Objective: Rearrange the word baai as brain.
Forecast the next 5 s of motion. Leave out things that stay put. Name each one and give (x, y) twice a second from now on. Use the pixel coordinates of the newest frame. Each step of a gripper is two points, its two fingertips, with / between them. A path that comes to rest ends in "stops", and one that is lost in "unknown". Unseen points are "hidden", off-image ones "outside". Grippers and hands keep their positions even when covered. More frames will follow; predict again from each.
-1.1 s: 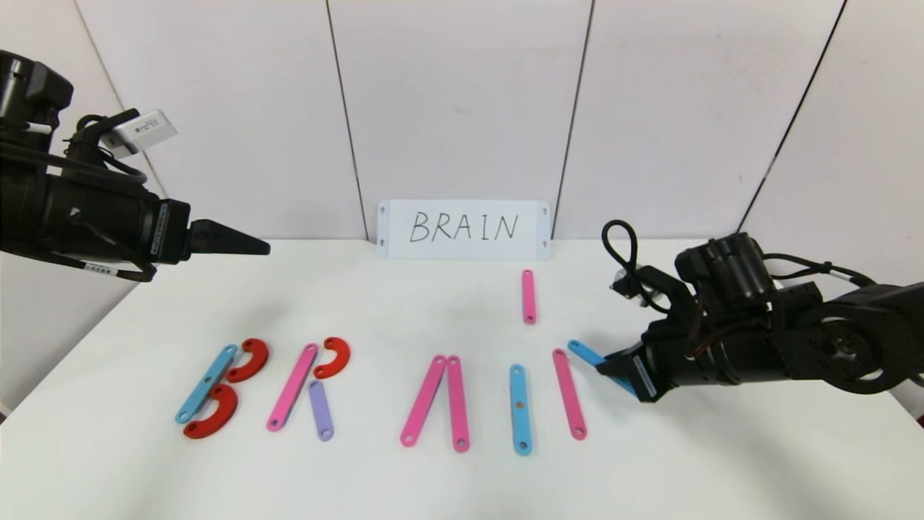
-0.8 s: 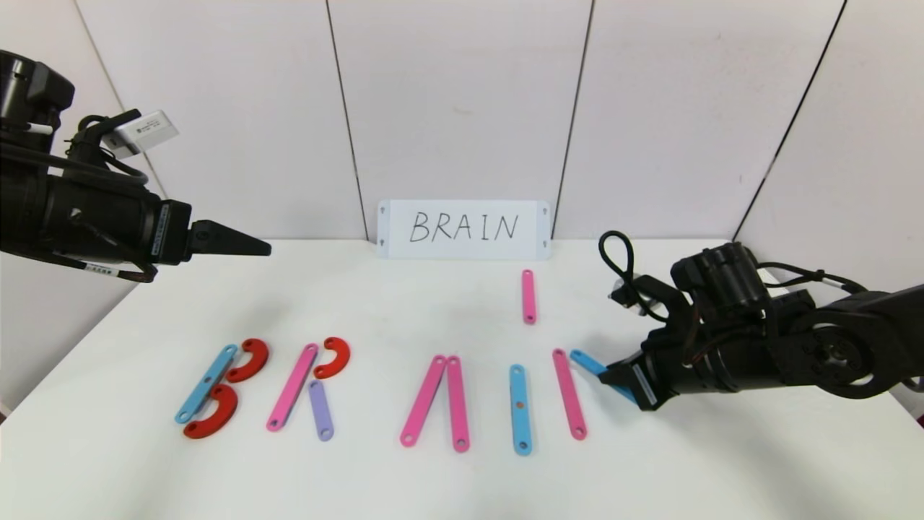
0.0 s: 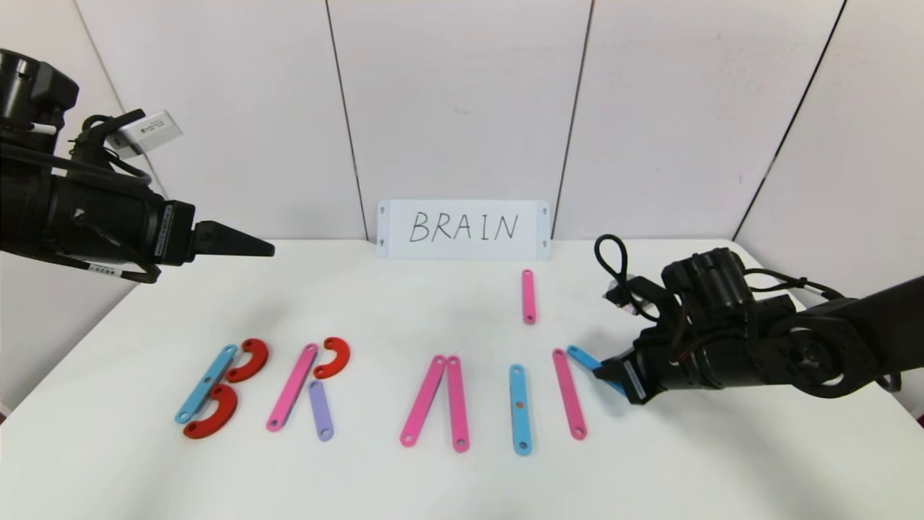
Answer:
pink plastic strip: (528, 296) (528, 296) (528, 296) (528, 296) (528, 296) (528, 296) (529, 296) (536, 297) (565, 304) (591, 315) (610, 337)
robot's right gripper: (600, 385)/(605, 381) (601, 386)/(608, 382) (591, 392)/(623, 372) (565, 350)/(612, 328) (519, 296)/(571, 288) (507, 304)/(556, 296) (520, 307)/(542, 303) (528, 307)/(535, 306) (548, 298)/(555, 298) (590, 328)/(599, 329) (620, 355)/(629, 355)

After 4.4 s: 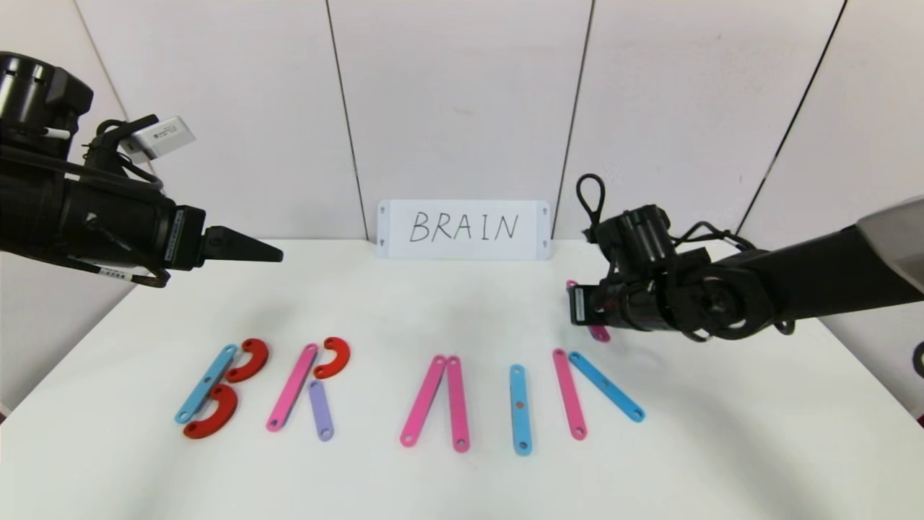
pink plastic strip: (588, 311) (606, 332) (624, 354) (637, 370) (637, 374) stops
robot's left gripper: (222, 255)/(273, 256) (222, 255)/(273, 256) (222, 255)/(273, 256) (222, 254)/(273, 256) (221, 254)/(272, 255) (221, 254)/(273, 255) (212, 253)/(265, 256) (187, 293)/(241, 305) (85, 375)/(156, 409) outside outside
robot's right gripper: (580, 320)/(589, 320) (616, 349)/(625, 349) (626, 370)/(636, 371) (627, 380)/(637, 380) (620, 384)/(649, 386) (605, 372)/(669, 375) (610, 347)/(673, 343) (660, 334)/(728, 322) (817, 398)/(891, 373) outside outside

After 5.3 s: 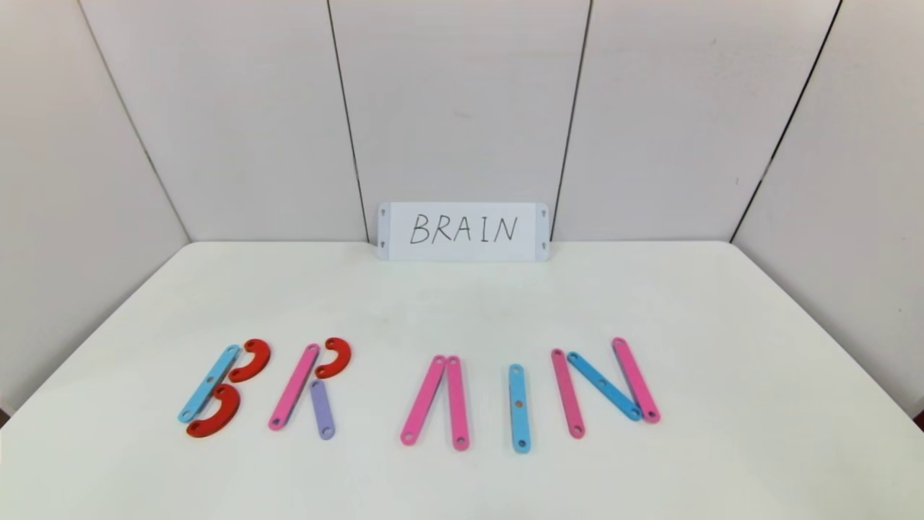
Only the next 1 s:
robot's right gripper: outside outside/(774, 334) outside

